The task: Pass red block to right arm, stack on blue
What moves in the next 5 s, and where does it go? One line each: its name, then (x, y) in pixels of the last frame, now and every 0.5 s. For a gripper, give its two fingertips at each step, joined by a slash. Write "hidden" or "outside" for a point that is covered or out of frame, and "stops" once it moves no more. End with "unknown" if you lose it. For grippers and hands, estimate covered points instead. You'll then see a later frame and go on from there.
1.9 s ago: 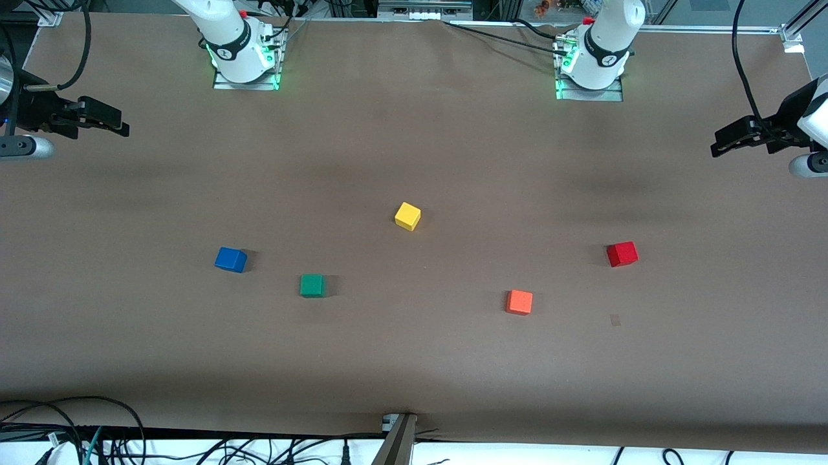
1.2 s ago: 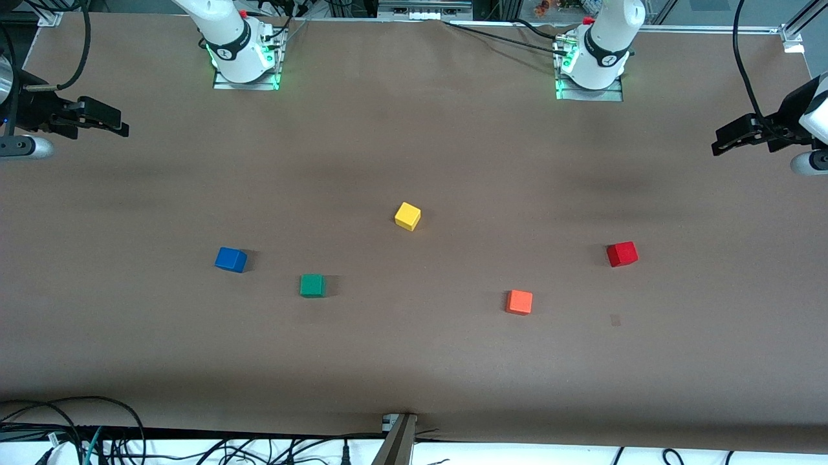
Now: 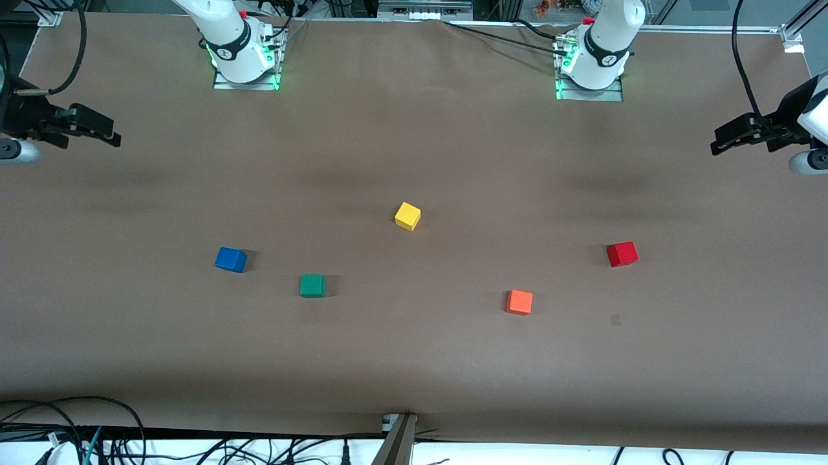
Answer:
robot's left gripper: (714, 149)/(766, 146) (714, 149)/(765, 146) (712, 149)/(763, 147) (710, 150)/(762, 148) (700, 159)/(751, 157) (685, 171)/(733, 170) (673, 193)/(718, 189) (639, 231)/(678, 224) (617, 246)/(651, 239) (607, 249)/(640, 242) (603, 251)/(636, 244)

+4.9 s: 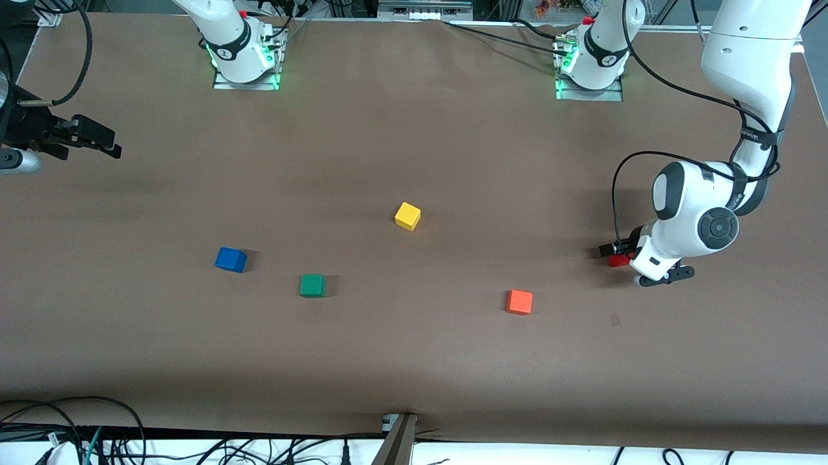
red block: (622, 254) (620, 256) (620, 259) (605, 264) (588, 268) (531, 255) (459, 237) (398, 225) (364, 220) (349, 218) (349, 218)
robot's left gripper: (603, 251)/(636, 244) (607, 249)/(629, 246) (611, 252)/(630, 250) (617, 257)/(639, 260) (582, 254)/(602, 264) (544, 247)/(557, 266) (466, 220)/(471, 244) (403, 209)/(407, 236) (363, 199)/(367, 226) (354, 200)/(358, 226) (354, 201)/(359, 227)
robot's right gripper: (69, 155)/(117, 154) (69, 154)/(117, 153) (69, 154)/(117, 153) (69, 155)/(118, 154) (70, 155)/(118, 154) (74, 155)/(122, 154) (163, 165)/(195, 159) (243, 186)/(251, 184) (282, 190)/(276, 195) (316, 197)/(310, 210) (333, 206)/(325, 223)

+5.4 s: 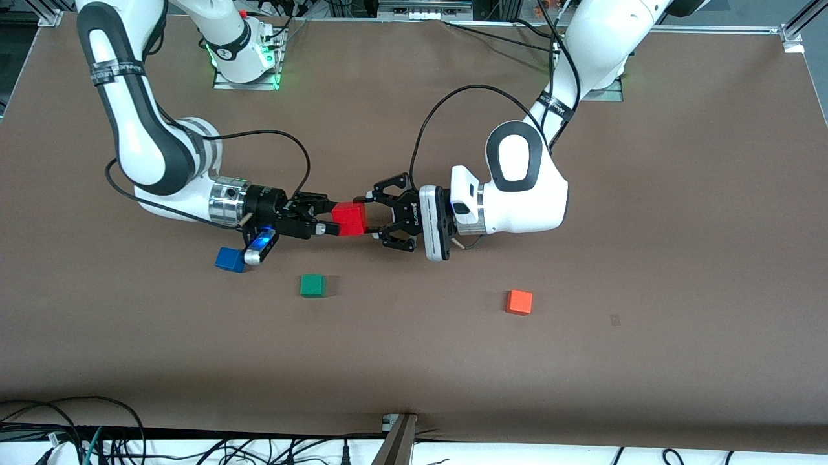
red block: (349, 218) (349, 219) (348, 219) (344, 216) (319, 217) (274, 222) (226, 248) (222, 251) stops
robot's left gripper: (355, 202)/(359, 228) (354, 202)/(359, 228) (353, 202)/(358, 229) (364, 200)/(372, 246) (422, 218)/(429, 265) (519, 220)/(523, 267) (628, 197)/(645, 244) (684, 164)/(717, 205) (722, 139)/(769, 171) (734, 149)/(788, 180) (722, 158)/(781, 166)
robot's right gripper: (348, 210)/(341, 228) (361, 213)/(357, 228) (362, 217)/(358, 227) (358, 214)/(359, 221) (326, 216)/(338, 218) (267, 226)/(287, 225) (213, 255)/(236, 253) (213, 260)/(234, 258) (207, 261)/(232, 258) (197, 261)/(234, 257) (163, 241)/(204, 239)

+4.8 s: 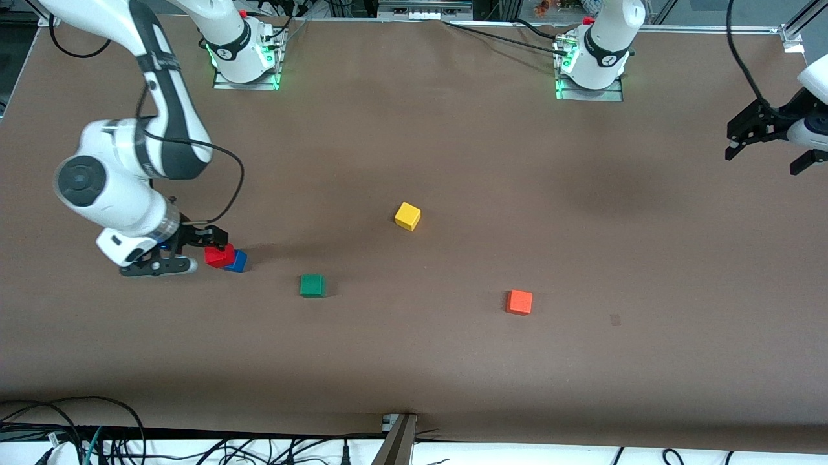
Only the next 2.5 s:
robot's left gripper: (729, 156)/(789, 170) (710, 166)/(765, 167) (697, 182)/(748, 182) (706, 182)/(758, 181) (715, 180)/(767, 179) (712, 175)/(765, 174)
robot's right gripper: (180, 250)/(220, 247) (94, 211)/(143, 213) (43, 185)/(94, 189) (55, 154)/(101, 165) (58, 124)/(106, 133) (57, 126)/(106, 133)

